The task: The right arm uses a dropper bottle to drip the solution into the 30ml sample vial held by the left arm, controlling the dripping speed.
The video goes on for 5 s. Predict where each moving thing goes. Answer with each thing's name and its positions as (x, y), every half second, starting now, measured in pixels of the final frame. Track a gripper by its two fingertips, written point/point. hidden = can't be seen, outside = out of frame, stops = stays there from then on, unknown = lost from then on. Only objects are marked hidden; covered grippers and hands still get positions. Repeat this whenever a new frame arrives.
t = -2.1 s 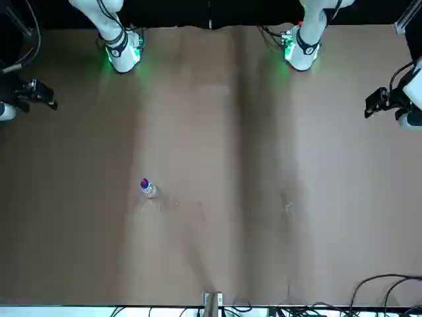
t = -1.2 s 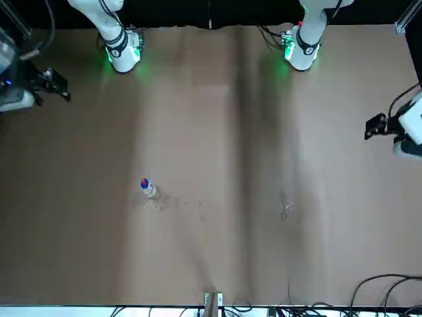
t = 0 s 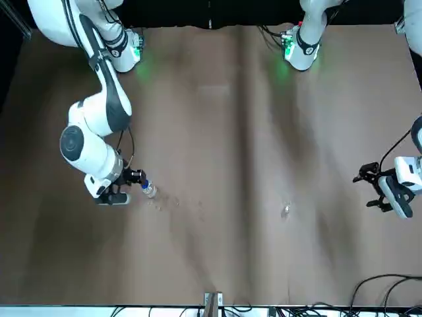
dropper with red bulb: (147, 186) (147, 186) (147, 186) (147, 186) (147, 186) (147, 186) (147, 186) (146, 185) (145, 185) (141, 182) (137, 178)
left gripper: (145, 177)/(142, 184) (146, 178)/(144, 185) (148, 178)/(146, 185) (148, 178)/(145, 185) (148, 178)/(145, 185) (147, 179)/(145, 184) (147, 180)/(145, 184) (146, 179)/(144, 183) (145, 179)/(143, 183) (141, 176)/(139, 180) (136, 172)/(134, 176)
right gripper: (353, 181)/(367, 205) (337, 189)/(345, 217) (315, 192)/(320, 219) (297, 195)/(301, 221) (294, 194)/(298, 220) (289, 194)/(291, 219) (287, 198)/(289, 219) (286, 200)/(289, 218) (285, 202)/(288, 217) (285, 205)/(286, 215) (280, 205)/(282, 215)

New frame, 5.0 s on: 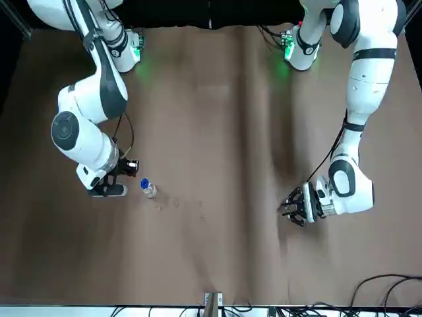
dropper with red bulb: (137, 178) (138, 176) (144, 172) (160, 167) (176, 165) (187, 170) (197, 174) (202, 173) (204, 173) stops
clear glass sample vial: (285, 209) (284, 209) (269, 208) (247, 200) (230, 193) hidden hidden hidden hidden hidden hidden
left gripper: (136, 172)/(134, 176) (136, 169)/(134, 173) (140, 166)/(138, 170) (156, 160)/(154, 164) (171, 157)/(169, 161) (182, 163)/(180, 167) (192, 167)/(190, 171) (197, 166)/(195, 170) (200, 166)/(198, 170) stops
right gripper: (280, 205)/(282, 215) (279, 205)/(280, 215) (264, 204)/(265, 213) (243, 195)/(244, 205) (223, 185)/(224, 195) (213, 176)/(214, 186) stops

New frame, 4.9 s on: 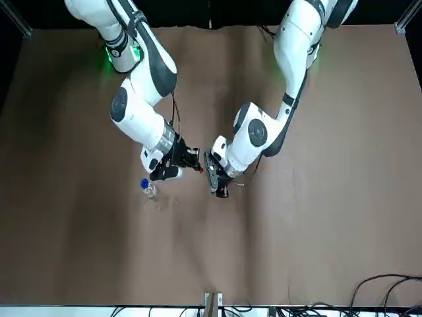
dropper with red bulb: (205, 174) (203, 176) (195, 178) (166, 177) (146, 177) (139, 176) stops
clear glass sample vial: hidden hidden hidden hidden (255, 208) (283, 214) (291, 216) (294, 215) stops
left gripper: (201, 167)/(199, 171) (199, 169)/(197, 173) (190, 171)/(188, 175) (161, 170)/(159, 174) (143, 171)/(141, 175) (137, 169)/(135, 173) (135, 171)/(133, 175) (138, 176)/(136, 180) (138, 176)/(136, 180) (138, 175)/(136, 179) (137, 173)/(135, 177)
right gripper: (210, 175)/(212, 184) (210, 175)/(212, 184) (212, 177)/(213, 186) (225, 191)/(227, 200) (251, 203)/(252, 214) (279, 209)/(280, 220) (286, 211)/(288, 221) (290, 211)/(291, 221) (290, 208)/(292, 222) (293, 200)/(296, 227) (302, 194)/(307, 221)

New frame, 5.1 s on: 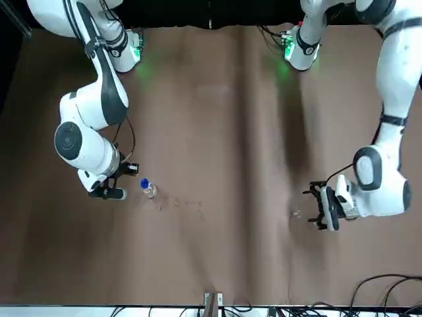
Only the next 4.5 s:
dropper with red bulb: (138, 178) (139, 181) (140, 181) (141, 181) (142, 182) (144, 183) stops
left gripper: (136, 172)/(134, 176) (138, 175)/(136, 179) (139, 175)/(137, 179) (140, 175)/(138, 179) (140, 176)/(138, 180) (143, 178)/(141, 181) (145, 178)/(142, 182) (132, 173)/(130, 179) (107, 147)/(105, 154) (78, 111)/(76, 117)
right gripper: (303, 193)/(308, 221) (311, 180)/(324, 204) (325, 154)/(332, 168) (339, 129)/(340, 134) (345, 135)/(347, 141) (344, 148)/(347, 154) (348, 146)/(351, 151) (355, 137)/(358, 143) (359, 132)/(361, 138) (360, 129)/(362, 135)

